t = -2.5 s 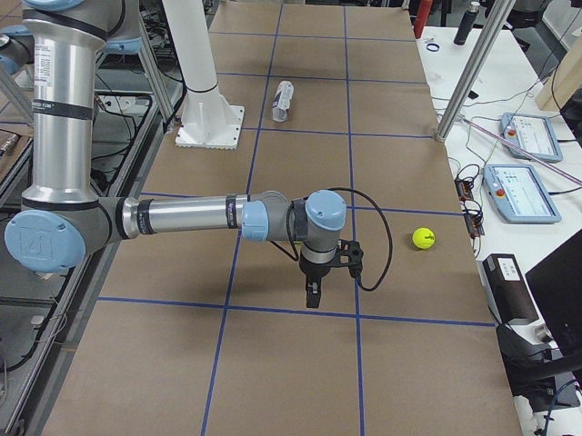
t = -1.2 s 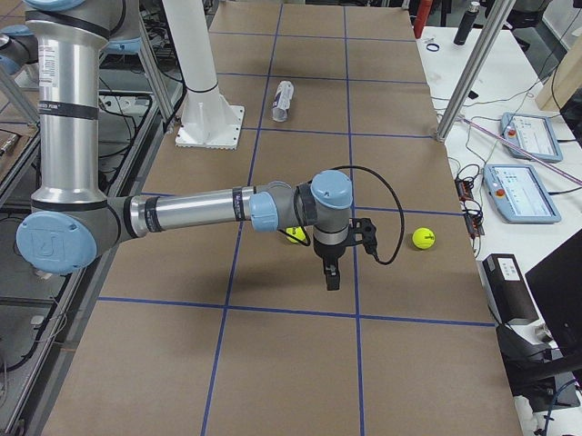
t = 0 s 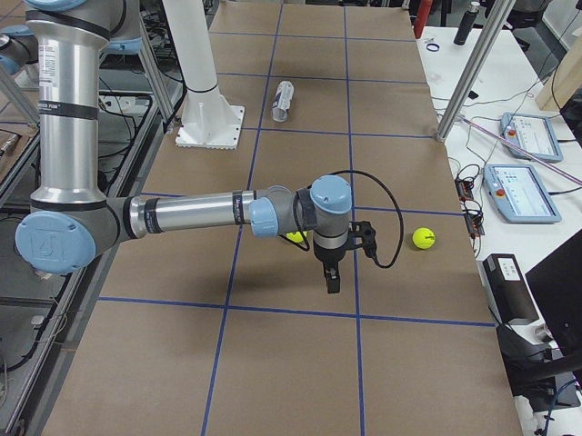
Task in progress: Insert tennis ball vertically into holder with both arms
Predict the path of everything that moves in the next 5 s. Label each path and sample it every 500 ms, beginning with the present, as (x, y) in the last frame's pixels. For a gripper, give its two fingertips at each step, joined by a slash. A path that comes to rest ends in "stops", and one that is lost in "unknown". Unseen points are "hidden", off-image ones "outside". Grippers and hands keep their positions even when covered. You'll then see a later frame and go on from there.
robot's left gripper: (351, 1)/(341, 8) (357, 30)/(342, 35) (353, 63)/(334, 67) (328, 91)/(308, 93) (301, 102)/(281, 103) (291, 109)/(272, 109) (290, 112)/(271, 112) stops

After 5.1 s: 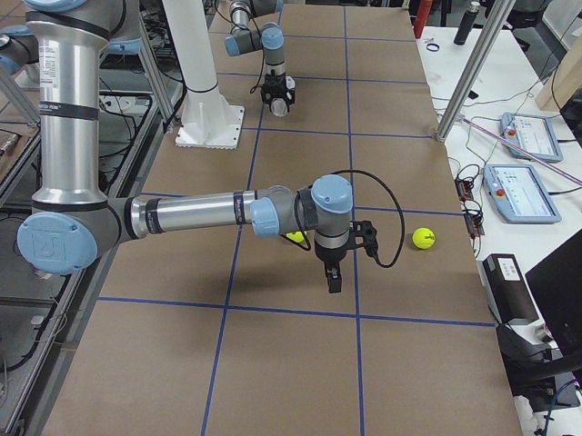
clear tennis ball can: (282, 95) (290, 91) (299, 86) (315, 88) (330, 89) (336, 90) stops
yellow tennis ball: (296, 233) (296, 233) (296, 233) (296, 233) (296, 233) (296, 233) (296, 233) (296, 233) (296, 232) (300, 218) (311, 177)
robot's left gripper: (288, 114)/(273, 113) (303, 96)/(287, 98) (311, 94)/(293, 97) (335, 81)/(318, 86) (350, 80)/(333, 87) stops
robot's right gripper: (328, 261)/(333, 290) (328, 259)/(334, 288) (330, 254)/(337, 283) (336, 240)/(345, 268) (337, 212)/(344, 238) (325, 195)/(327, 217) (302, 204)/(304, 225) (297, 217)/(299, 237) (292, 221)/(294, 241) (293, 220)/(296, 233) (305, 174)/(308, 188)

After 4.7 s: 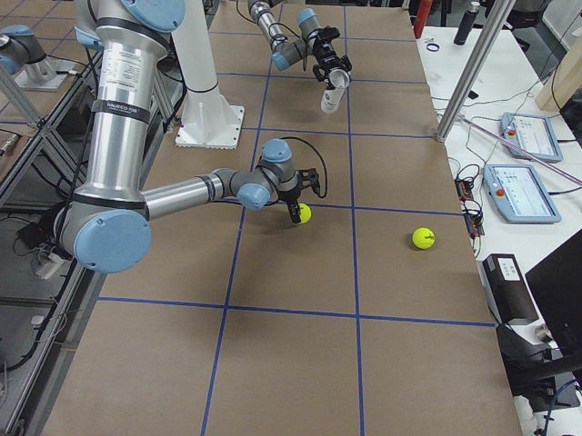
clear tennis ball can: (335, 92) (334, 93) (330, 96) (325, 99) (320, 101) (318, 100) (318, 102) (318, 104) stops
yellow tennis ball: (301, 213) (317, 157) (324, 117) (325, 88) (327, 61) (333, 51) (328, 57) (323, 64) (318, 70) (319, 75) (319, 79)
robot's left gripper: (350, 83)/(334, 89) (349, 84)/(333, 90) (346, 88)/(330, 94) (339, 97)/(323, 102) (334, 93)/(317, 97) (330, 85)/(312, 88) (330, 86)/(312, 89) (330, 89)/(313, 92) stops
robot's right gripper: (296, 208)/(299, 222) (311, 151)/(314, 166) (320, 93)/(321, 108) (318, 66)/(319, 82) (321, 56)/(323, 72) (326, 43)/(327, 60) (331, 47)/(331, 63) (321, 56)/(321, 70) (314, 65)/(314, 78) (315, 70)/(315, 82) (316, 71)/(316, 83)

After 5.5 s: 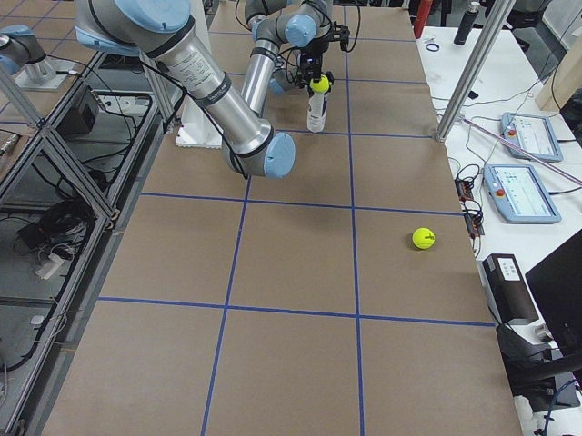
robot's left gripper: (329, 91)/(312, 94) (330, 91)/(312, 94) (329, 93)/(311, 96) (325, 96)/(308, 99) (324, 97)/(306, 99) stops
robot's right gripper: (316, 66)/(316, 83) (316, 65)/(316, 83) (317, 68)/(318, 86) (322, 80)/(325, 98) (326, 88)/(331, 106) (326, 90)/(331, 108) (326, 91)/(331, 109) (326, 91)/(331, 109) (326, 94)/(331, 112) (341, 118)/(351, 135) (372, 161)/(385, 179)

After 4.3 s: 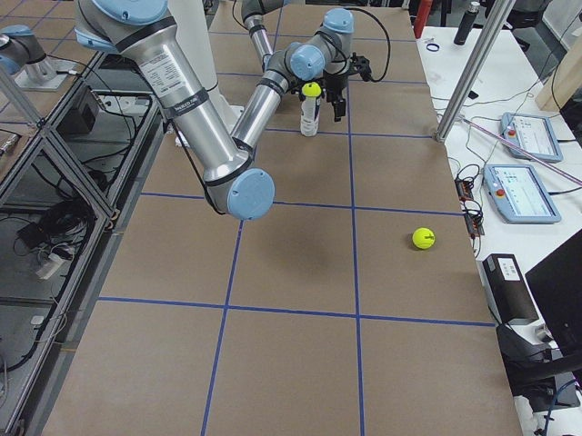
yellow tennis ball: (423, 238) (423, 238) (423, 238) (423, 238) (423, 238) (420, 224) (415, 201) (411, 178) (385, 135) (348, 105) (321, 83)
robot's right gripper: (329, 103)/(337, 121) (357, 138)/(369, 155) (385, 190)/(400, 209) (404, 217)/(418, 236) (418, 223)/(432, 240) (416, 231)/(428, 244) (423, 222)/(433, 234) (410, 176)/(417, 190) (382, 128)/(385, 145) (341, 93)/(341, 108) (316, 78)/(316, 91)

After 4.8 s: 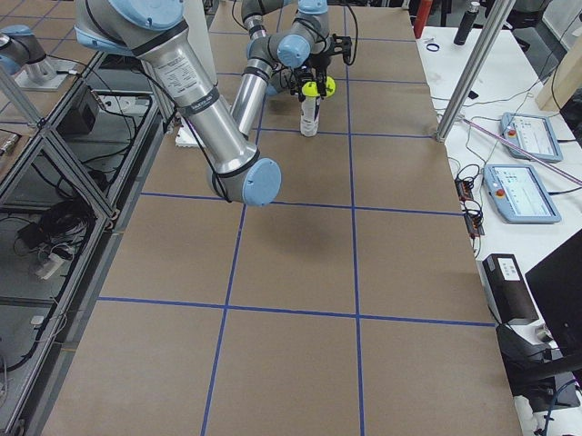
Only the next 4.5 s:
yellow tennis ball: (311, 91) (311, 91) (311, 91) (311, 97) (310, 113) (310, 126) stops
yellow tennis ball: (325, 86) (315, 77) (312, 73) (311, 74) (310, 78) (309, 80) (310, 86) (311, 89) (311, 94) (310, 111)
robot's right gripper: (324, 83)/(323, 96) (310, 75)/(309, 86) (311, 69)/(310, 80) (310, 73)/(310, 83) (308, 76)/(309, 86) (308, 77)/(308, 87) (309, 77)/(310, 90) (309, 76)/(309, 91) (308, 78)/(309, 87) (311, 88)/(311, 88)

